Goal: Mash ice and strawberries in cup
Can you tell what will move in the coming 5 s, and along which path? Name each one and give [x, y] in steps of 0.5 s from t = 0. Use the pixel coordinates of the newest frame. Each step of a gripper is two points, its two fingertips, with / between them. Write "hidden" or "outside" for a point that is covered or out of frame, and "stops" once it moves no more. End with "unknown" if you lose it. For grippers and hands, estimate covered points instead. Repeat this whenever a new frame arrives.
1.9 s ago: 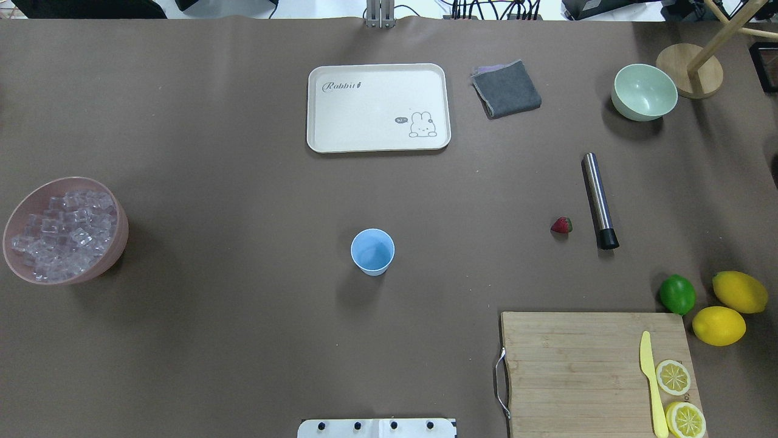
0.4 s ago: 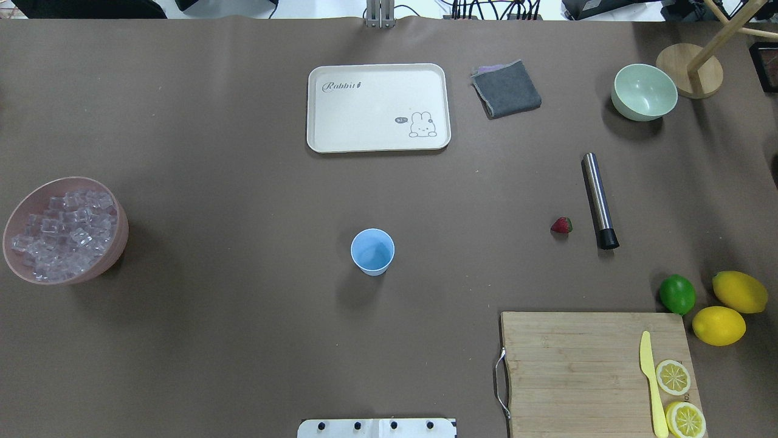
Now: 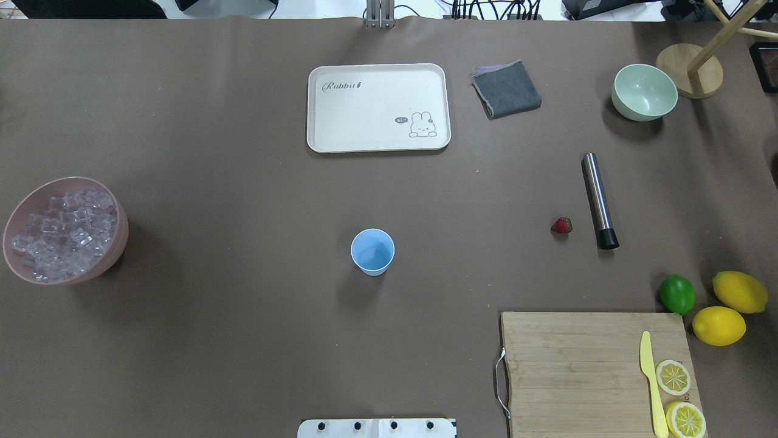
robot's left gripper: outside outside outside outside outside outside [28, 98]/[61, 107] [49, 171]/[69, 197] [38, 194]/[47, 230] [61, 208]/[60, 245] [84, 222]/[80, 260]

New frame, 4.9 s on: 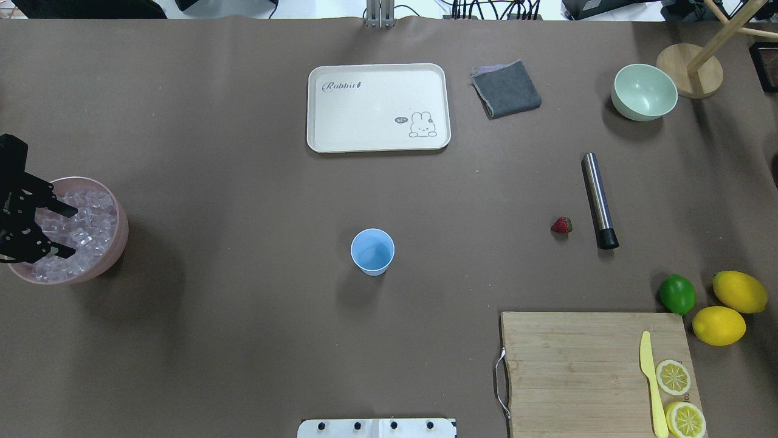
robot's left gripper: [82, 220]/[78, 258] [89, 228]/[83, 264] [86, 233]/[80, 266] [84, 239]/[80, 264] [78, 247]/[78, 247] [76, 235]/[76, 241] [72, 214]/[69, 252] [79, 206]/[80, 243] [73, 202]/[77, 238] stops

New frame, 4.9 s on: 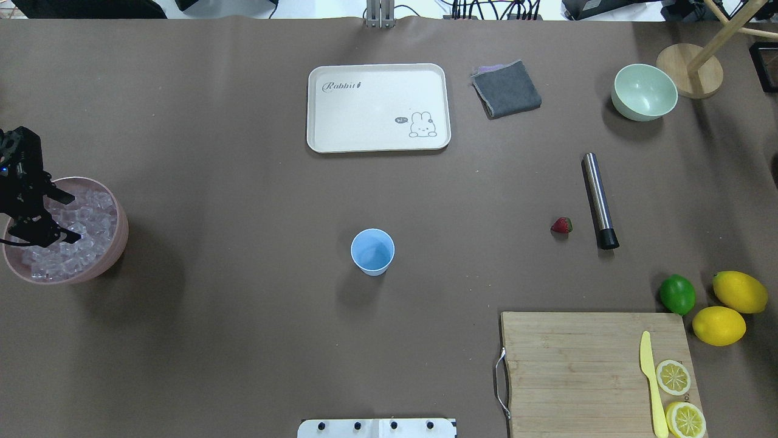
clear ice cube: [79, 235] [79, 235] [79, 235] [79, 235] [79, 235] [79, 234] [78, 227] [82, 202] [135, 171] [193, 142] [265, 158]
robot's left gripper: [72, 201]/[78, 237] [80, 200]/[86, 238] [73, 208]/[78, 247] [78, 214]/[82, 254] [74, 221]/[79, 250] [76, 224]/[79, 245] [75, 220]/[77, 242] [79, 198]/[80, 220] [119, 160]/[122, 180] [186, 143]/[192, 160] [260, 159]/[269, 176]

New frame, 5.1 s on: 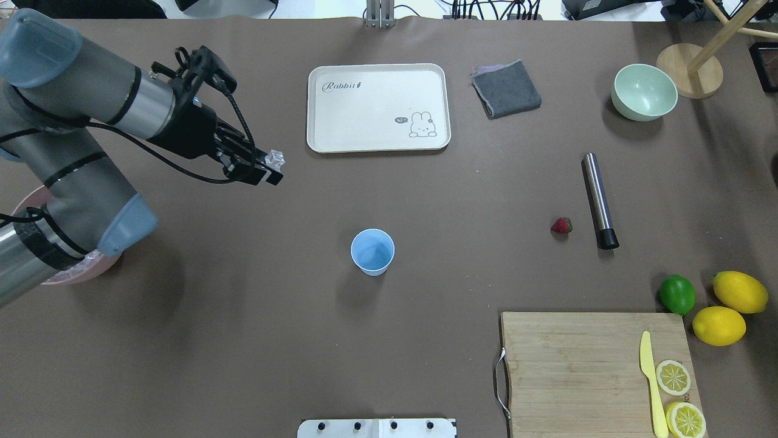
clear ice cube: [275, 161] [324, 191] [357, 224] [368, 238] [370, 245] [371, 250] stops
robot's left gripper: [269, 163]/[279, 179] [325, 197]/[338, 213] [355, 227]/[369, 244] [360, 234]/[375, 251] [366, 239]/[381, 256] [356, 222]/[382, 254] [302, 172]/[323, 205] [203, 145]/[214, 180] [107, 153]/[109, 192] [77, 172]/[77, 212] [73, 185]/[72, 225]

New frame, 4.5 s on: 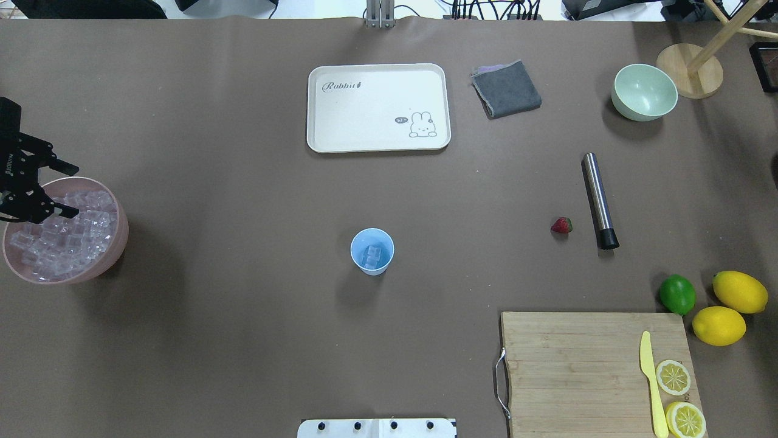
clear ice cube: [97, 240] [97, 240] [97, 240] [97, 240] [98, 242] [94, 239] [91, 224] [93, 203] [197, 208] [222, 209] [222, 209]
clear ice cube: [95, 229] [95, 229] [95, 229] [95, 229] [95, 233] [90, 231] [87, 216] [89, 196] [158, 199] [175, 201] [175, 201]
robot's left gripper: [76, 173]/[76, 213] [73, 186]/[72, 226] [86, 206]/[83, 246] [100, 218]/[97, 257] [100, 232]/[99, 255] [97, 229]/[95, 252] [82, 210]/[80, 232] [99, 183]/[99, 204] [157, 159]/[158, 166] [192, 167]/[192, 167] [209, 170]/[212, 178]

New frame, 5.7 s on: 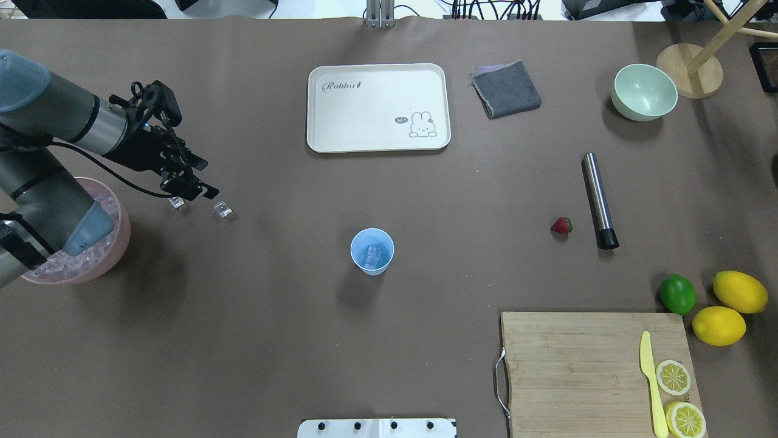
clear ice cube: [222, 209] [222, 209] [222, 209] [222, 209] [238, 196] [272, 190] [314, 191] [347, 221] [365, 244] [372, 253] [377, 253]
robot's left gripper: [210, 173]/[221, 200] [218, 188]/[230, 215] [220, 194]/[232, 218] [221, 206]/[226, 215] [234, 193]/[239, 202] [278, 177]/[284, 186] [323, 195]/[329, 204] [353, 226]/[360, 236] [369, 247]/[376, 257] [369, 247]/[382, 268] [335, 192]/[358, 225]

